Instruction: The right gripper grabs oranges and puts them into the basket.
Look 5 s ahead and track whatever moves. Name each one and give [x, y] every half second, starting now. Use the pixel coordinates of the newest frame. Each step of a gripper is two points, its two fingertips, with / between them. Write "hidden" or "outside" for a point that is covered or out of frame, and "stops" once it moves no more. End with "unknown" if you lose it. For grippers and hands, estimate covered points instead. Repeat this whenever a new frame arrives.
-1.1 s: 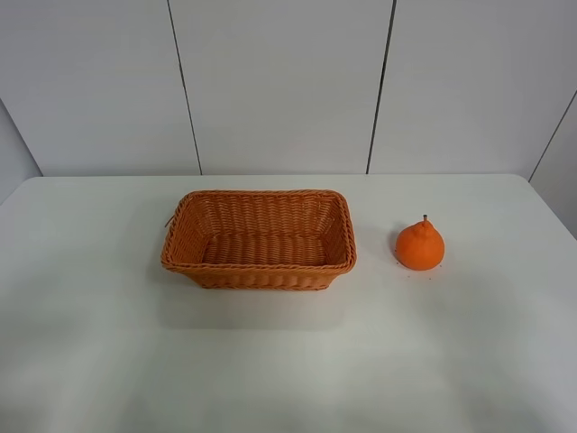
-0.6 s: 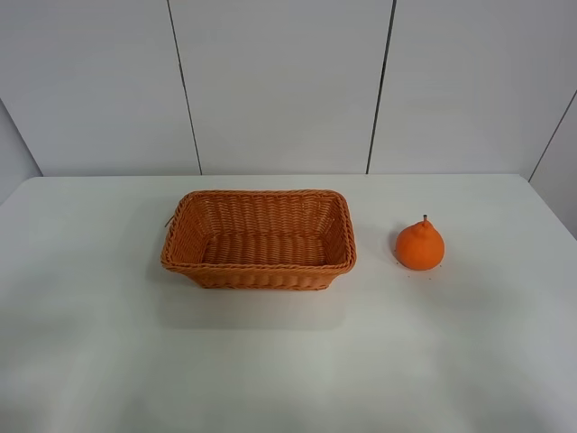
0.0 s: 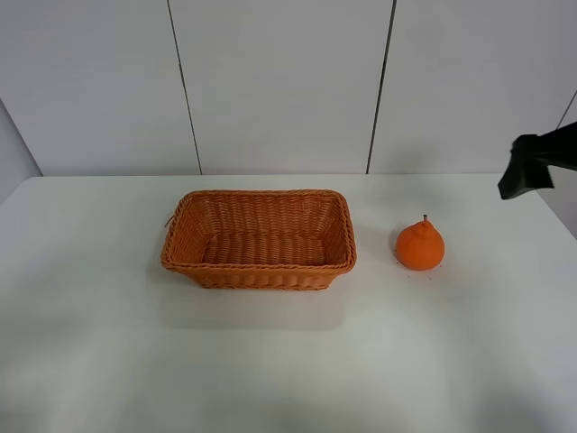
orange with knobbed top: [420, 245] [420, 245] [420, 245] [420, 245] [422, 246] [429, 229] [421, 158] [352, 165] [278, 223] [253, 238] [249, 238]
black robot gripper: [503, 198]/[552, 188] [422, 208]/[479, 203] [399, 232]/[452, 226] [392, 247]/[442, 241] [396, 246]/[441, 239] [420, 222]/[443, 213] [411, 153]/[434, 141] [341, 162]/[365, 149] [259, 226]/[292, 210] [230, 223]/[278, 199] [298, 177]/[348, 162]

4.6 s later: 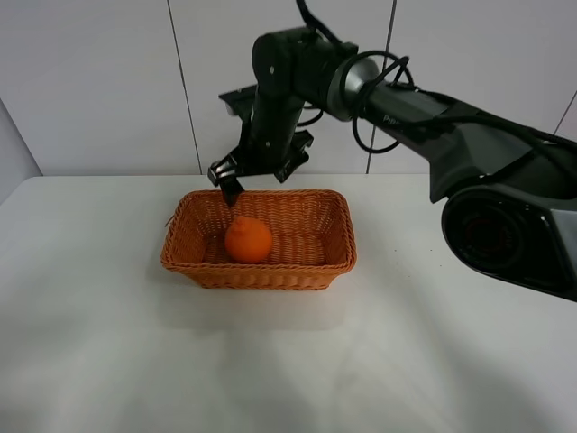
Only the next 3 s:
black robot gripper: [230, 206]/[280, 181] [324, 166]/[374, 155] [387, 155]/[438, 149] [429, 179]/[486, 174] [494, 285]/[547, 280] outside outside

